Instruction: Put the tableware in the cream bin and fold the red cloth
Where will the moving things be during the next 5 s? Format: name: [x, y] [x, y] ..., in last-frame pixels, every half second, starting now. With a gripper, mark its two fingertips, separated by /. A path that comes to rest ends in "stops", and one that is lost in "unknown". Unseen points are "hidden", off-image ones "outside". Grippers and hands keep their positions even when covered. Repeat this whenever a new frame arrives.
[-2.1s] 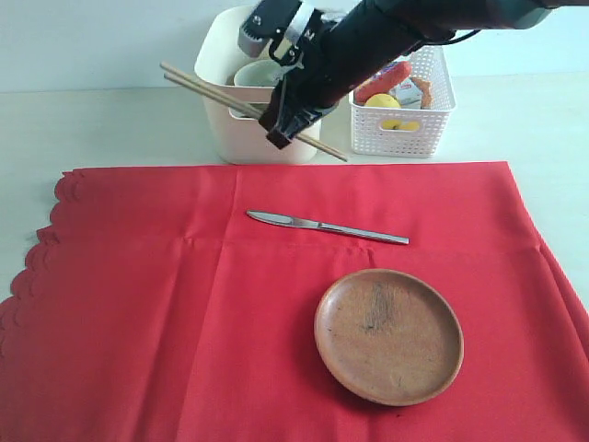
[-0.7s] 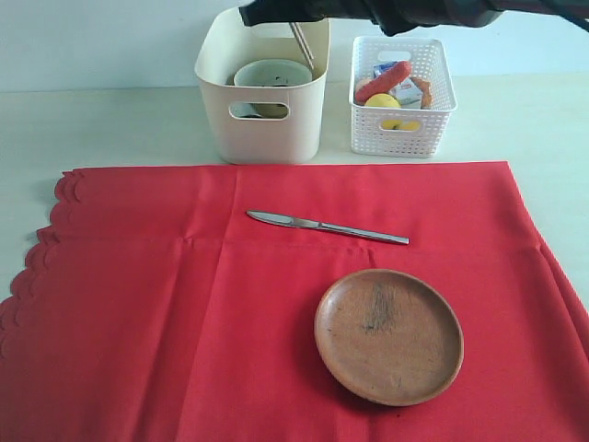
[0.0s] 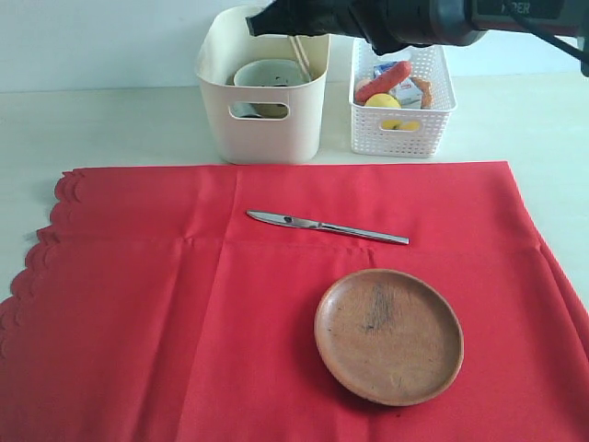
wooden chopstick: [288, 23] [311, 70] stops
wooden chopstick: [284, 25] [260, 93] stops
steel table knife: [326, 227] [326, 227] [326, 227] [326, 227] [326, 227] [326, 227] [326, 227] [326, 228] [327, 211] [305, 147] [295, 70]
robot's right gripper: [278, 6]/outside outside [282, 1]/outside [341, 193]/[365, 170] [314, 219]/[330, 189] [320, 223]/[333, 192] [327, 247]/[338, 218] [333, 237]/[336, 230] [333, 218]/[335, 210] [307, 153]/[312, 146] [287, 70]/[294, 64]

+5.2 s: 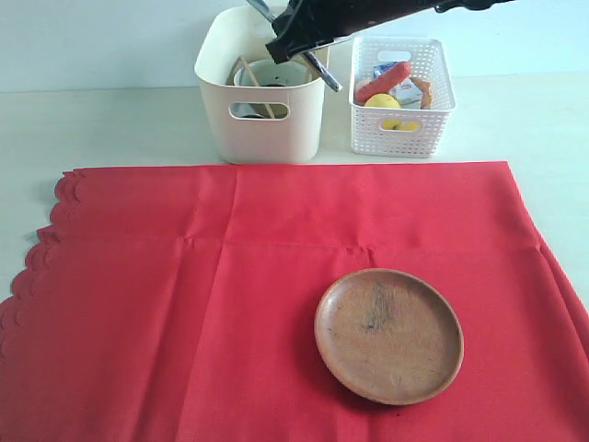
steel table knife: [291, 40] [288, 13] [294, 7] [289, 37] [285, 60] hidden hidden hidden hidden hidden hidden
robot's right gripper: [277, 30]/[284, 24] [274, 6]/[282, 2] outside outside outside outside [383, 42]/[401, 31] [408, 167]/[428, 156] [431, 279]/[464, 270] [413, 302]/[444, 292] [409, 317]/[440, 308]

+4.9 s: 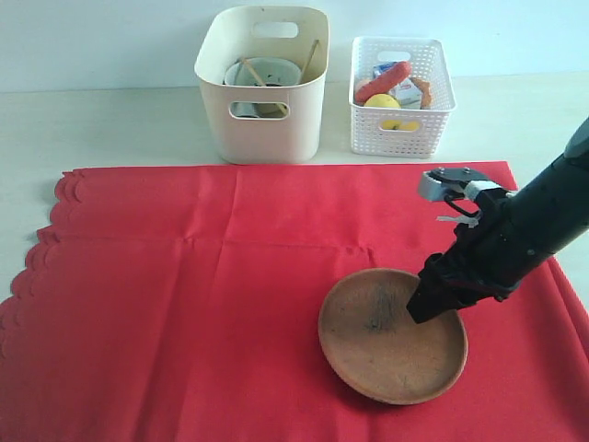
brown wooden plate: [393, 336] [389, 336] [370, 292] [316, 95] [275, 11] [272, 38] [269, 65] [268, 71] stops
robot's right gripper: [410, 317]/[441, 308] [409, 321]/[432, 315] [417, 277]/[423, 275] [364, 39]/[371, 40] outside outside outside outside outside outside [494, 153]/[494, 153]

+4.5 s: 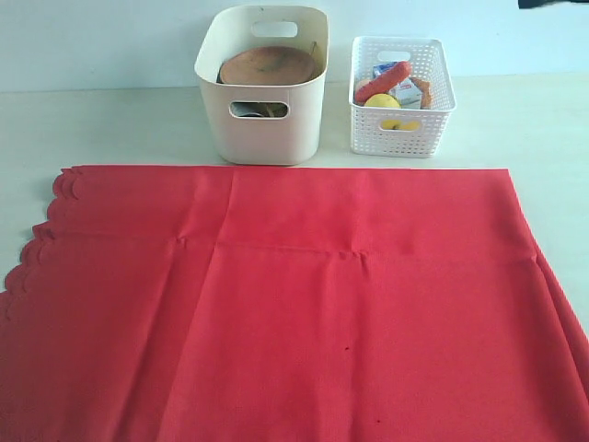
robot's left gripper: outside outside outside outside [3, 285]/[69, 268] [15, 287]/[79, 274] [33, 285]/[68, 277] [58, 283]/[59, 283] [58, 284]/[59, 284] [35, 291]/[88, 278] [68, 288]/[102, 284]
robot's right gripper: [520, 2]/[520, 2] [495, 156]/[495, 156] [492, 196]/[493, 196] [445, 251]/[446, 251] [442, 250]/[442, 250] [442, 250]/[443, 250] [446, 245]/[446, 245] [454, 236]/[455, 236] [469, 250]/[469, 250] [468, 270]/[468, 270] [468, 269]/[468, 269]

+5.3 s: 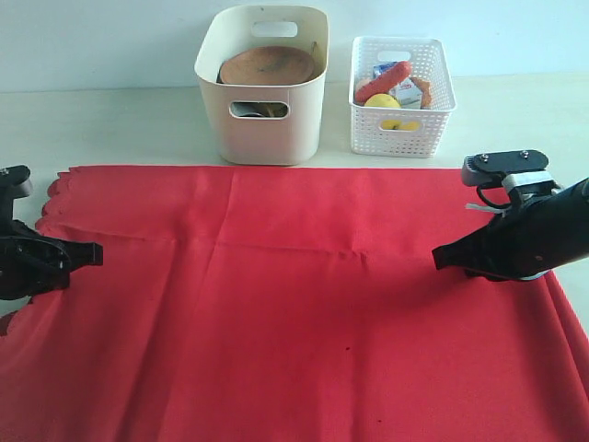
red scalloped cloth: [288, 311] [264, 314] [243, 306] [312, 312] [358, 316] [370, 315] [377, 318] [383, 323] [387, 326] [385, 322] [385, 320]
robot's left gripper: [85, 288]/[88, 287] [40, 287]/[44, 286] [26, 185]/[29, 185] [265, 197]/[269, 199] [435, 252]/[438, 254] [482, 240]/[486, 243] [474, 210]/[554, 258] [366, 172]/[438, 216] [380, 167]/[381, 168] [399, 281]/[400, 282] [299, 144]/[300, 144]
robot's right gripper: [468, 270]/[468, 270] [428, 282]/[428, 282] [461, 181]/[461, 181] [477, 236]/[477, 236] [528, 125]/[528, 125] [562, 101]/[563, 101] outside [583, 96]/[583, 96] [581, 97]/[582, 97] [576, 98]/[576, 98] [561, 101]/[561, 101]

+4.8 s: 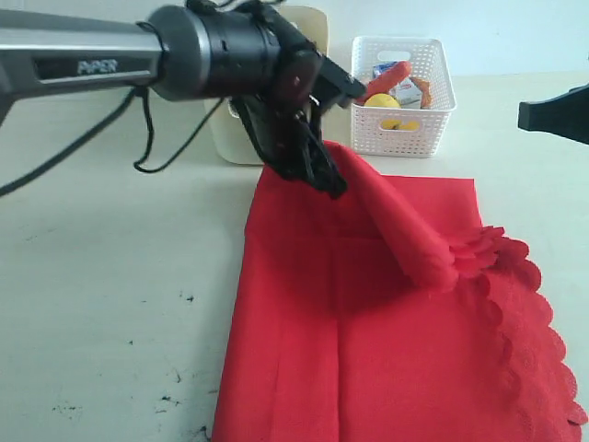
robot's left gripper: [318, 178]/[319, 179] [296, 155]/[296, 155] [371, 256]/[371, 257] [425, 148]/[426, 149] [343, 15]/[344, 16] outside outside outside stops
robot's right gripper: [571, 99]/[571, 99] [526, 109]/[527, 109] [505, 115]/[506, 115] [550, 102]/[550, 102] stops

